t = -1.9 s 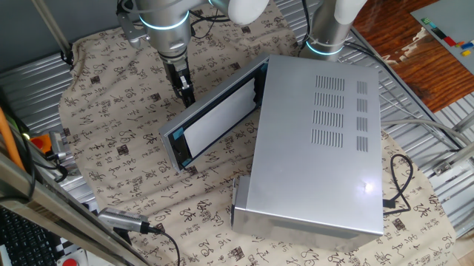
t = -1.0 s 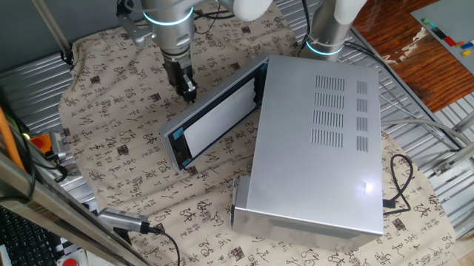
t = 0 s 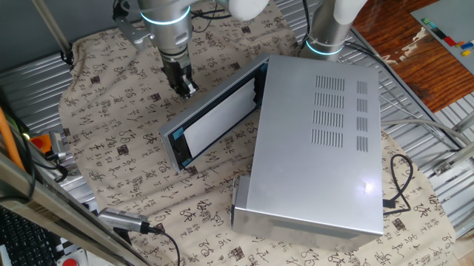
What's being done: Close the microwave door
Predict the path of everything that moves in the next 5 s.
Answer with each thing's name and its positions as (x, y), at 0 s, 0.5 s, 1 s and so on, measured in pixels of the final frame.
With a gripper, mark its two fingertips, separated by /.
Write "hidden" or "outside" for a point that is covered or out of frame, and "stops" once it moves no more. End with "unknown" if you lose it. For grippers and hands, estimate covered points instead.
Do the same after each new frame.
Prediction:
silver microwave door: (215, 117) (215, 117) (215, 117) (215, 117) (215, 117) (215, 117) (215, 117) (215, 117) (215, 117) (220, 121) (230, 127)
gripper: (184, 99)/(184, 99) (183, 97)/(183, 97) (168, 83)/(168, 83) (171, 74)/(171, 74) (175, 72)/(175, 72) (174, 73)/(174, 73) (172, 83)/(172, 83) (173, 98)/(173, 98) (179, 112)/(179, 112) (188, 120)/(188, 120) (189, 121)/(189, 121)

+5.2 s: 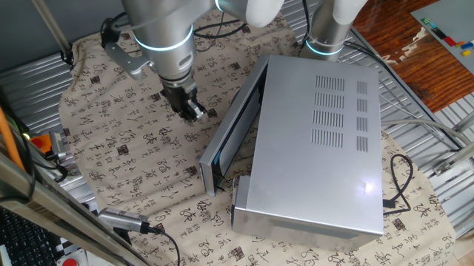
silver microwave door: (233, 129) (233, 129) (233, 129) (233, 129) (233, 129) (235, 130) (239, 132) (241, 133) stops
gripper: (189, 121)/(189, 121) (190, 122)/(190, 122) (195, 127)/(195, 127) (199, 131)/(199, 131) (206, 136)/(206, 136) (211, 136)/(211, 136) (217, 142)/(217, 142) (222, 145)/(222, 145) stops

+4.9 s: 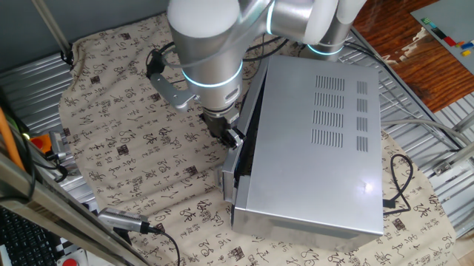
gripper: (225, 144)/(225, 144) (228, 145)/(228, 145) (230, 151)/(230, 151) (233, 156)/(233, 156) (237, 158)/(237, 158) (235, 157)/(235, 157) (223, 144)/(223, 144) (217, 138)/(217, 138) (215, 136)/(215, 136) (199, 116)/(199, 116) (195, 110)/(195, 110)

